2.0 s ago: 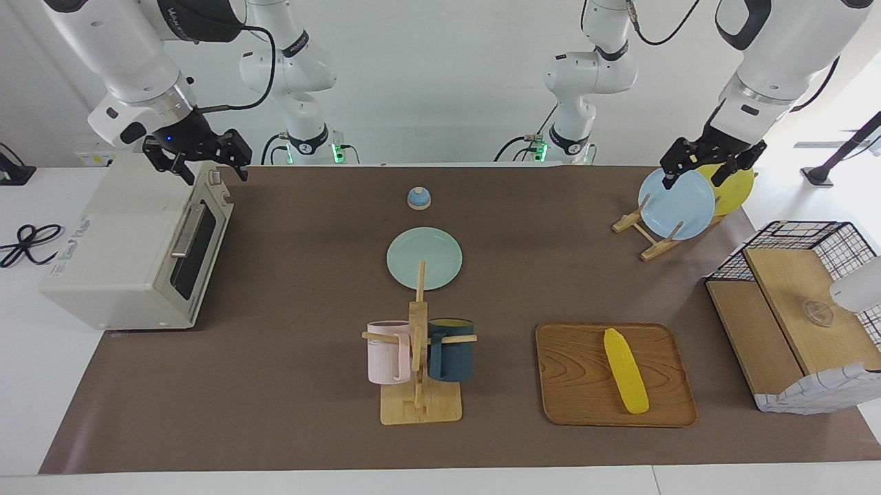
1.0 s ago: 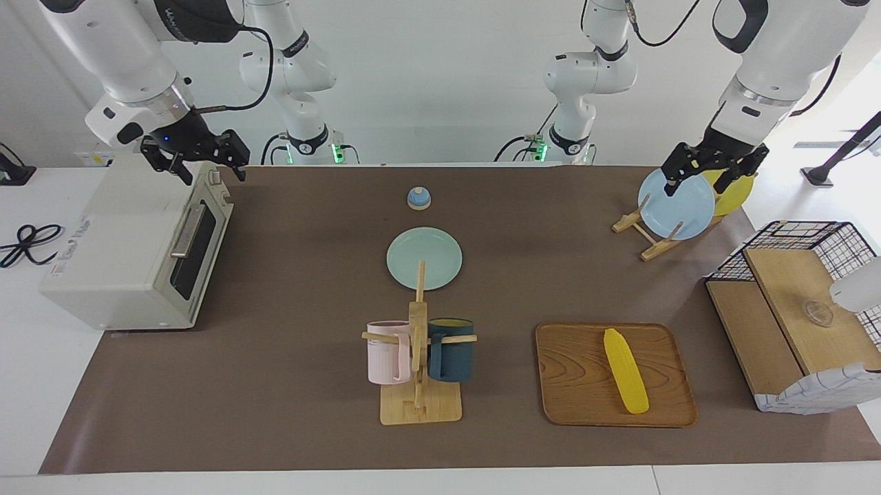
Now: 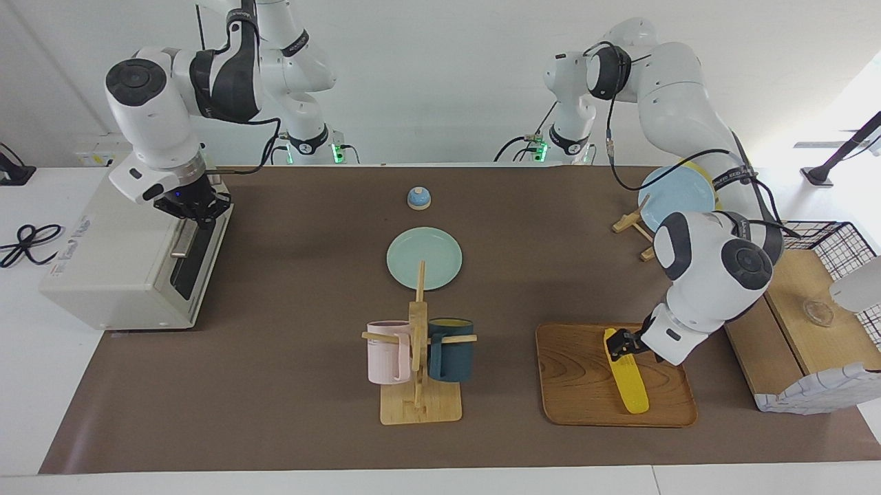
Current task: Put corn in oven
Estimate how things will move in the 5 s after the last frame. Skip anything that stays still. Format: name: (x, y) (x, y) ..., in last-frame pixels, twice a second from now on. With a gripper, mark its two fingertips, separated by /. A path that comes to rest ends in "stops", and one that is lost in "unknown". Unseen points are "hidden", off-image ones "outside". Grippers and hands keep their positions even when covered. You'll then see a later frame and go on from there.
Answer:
yellow corn cob: (626, 370) (626, 370) (626, 369) (626, 359) (581, 273) (493, 235) (441, 242) (428, 246) stops
toaster oven door: (198, 252) (198, 252) (199, 252) (204, 253) (216, 255) (229, 263) (239, 270) stops
robot's left gripper: (617, 358)/(659, 358) (615, 381)/(656, 382) (618, 390)/(644, 391) (619, 380)/(643, 380) (571, 292)/(595, 292) (467, 242)/(489, 242) (422, 250)/(444, 252) (411, 261)/(431, 263) (421, 264)/(457, 267) (472, 244)/(512, 245) (560, 225)/(603, 224)
robot's right gripper: (203, 227)/(204, 227) (188, 226)/(188, 226) (189, 227)/(189, 227) (214, 231)/(214, 231) (242, 242)/(243, 242) (272, 261)/(272, 261) (281, 275)/(282, 275) (293, 274)/(294, 274) (294, 250)/(304, 250) (304, 233)/(345, 226) (394, 225)/(434, 221)

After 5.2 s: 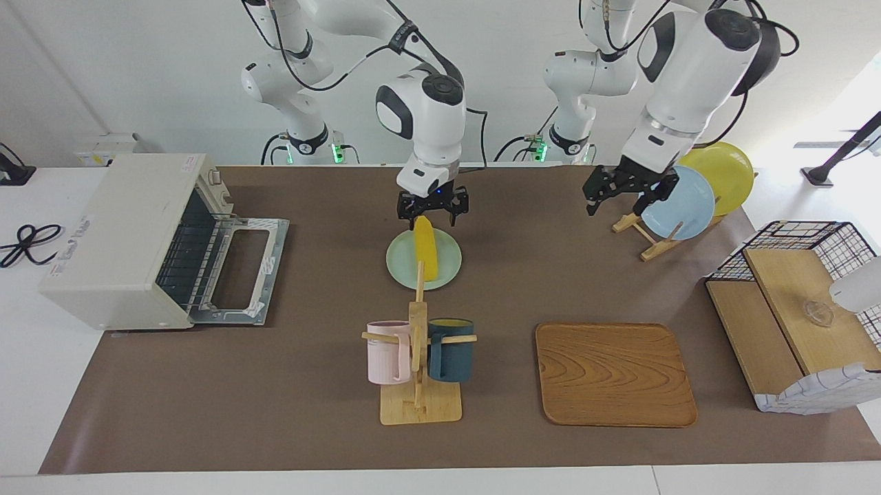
yellow corn cob: (427, 247) (427, 247) (427, 247) (427, 247) (426, 248) (400, 253) (335, 260) (273, 259) (228, 254) (199, 249) (199, 247)
pale green plate: (424, 258) (424, 258) (424, 258) (424, 258) (422, 256) (405, 257) (343, 263) (277, 261) (234, 256) (206, 252) (192, 252)
robot's left gripper: (595, 212)/(638, 212) (644, 182)/(689, 181) (644, 181)/(689, 180) (647, 183)/(692, 182) (647, 202)/(692, 200) (648, 197)/(693, 195) (652, 175)/(698, 174) (651, 176)/(697, 175) (649, 186)/(694, 184) stops
robot's right gripper: (413, 230)/(450, 226) (442, 256)/(465, 254) (450, 251)/(471, 249) (451, 252)/(465, 250) (455, 252)/(458, 252) (439, 251)/(440, 251) (372, 259)/(373, 259) (315, 260)/(316, 260) (269, 254)/(270, 254) (246, 253)/(247, 253) (226, 252)/(231, 252)

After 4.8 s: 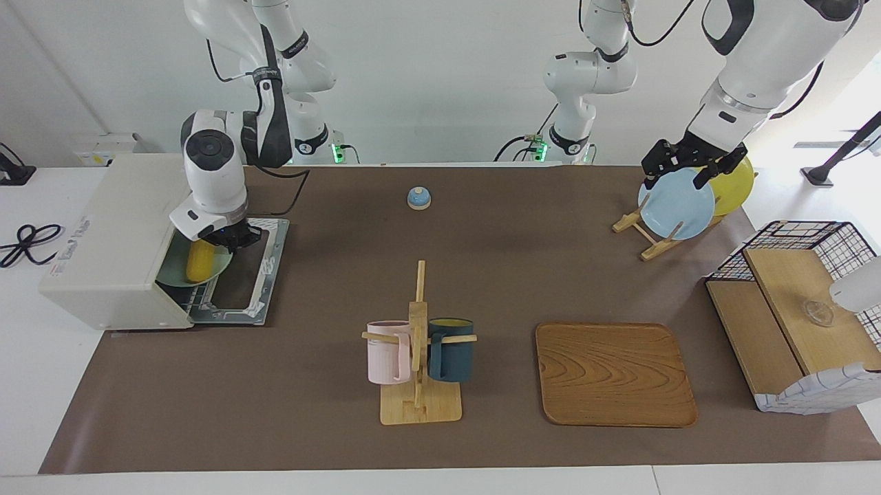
toaster oven door: (241, 271) (241, 271) (241, 271) (241, 271) (241, 271) (241, 271) (241, 271) (241, 271) (231, 263) (217, 256) (198, 252)
robot's right gripper: (233, 252)/(234, 252) (215, 250)/(241, 251) (232, 252)/(244, 253) (260, 248)/(264, 248) (295, 253)/(295, 253) (301, 248)/(302, 248) (295, 247)/(295, 247) (286, 246)/(286, 246) (265, 229)/(266, 229) (212, 210)/(213, 210) (195, 211)/(201, 211)

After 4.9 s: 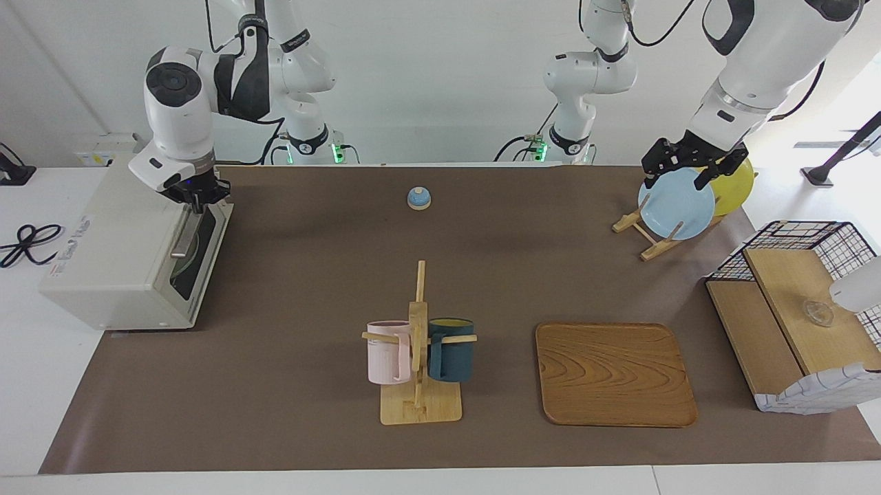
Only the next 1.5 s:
robot's right gripper: (196, 210)/(199, 210) (192, 201)/(232, 200) (211, 186)/(261, 183) (201, 179)/(250, 177)

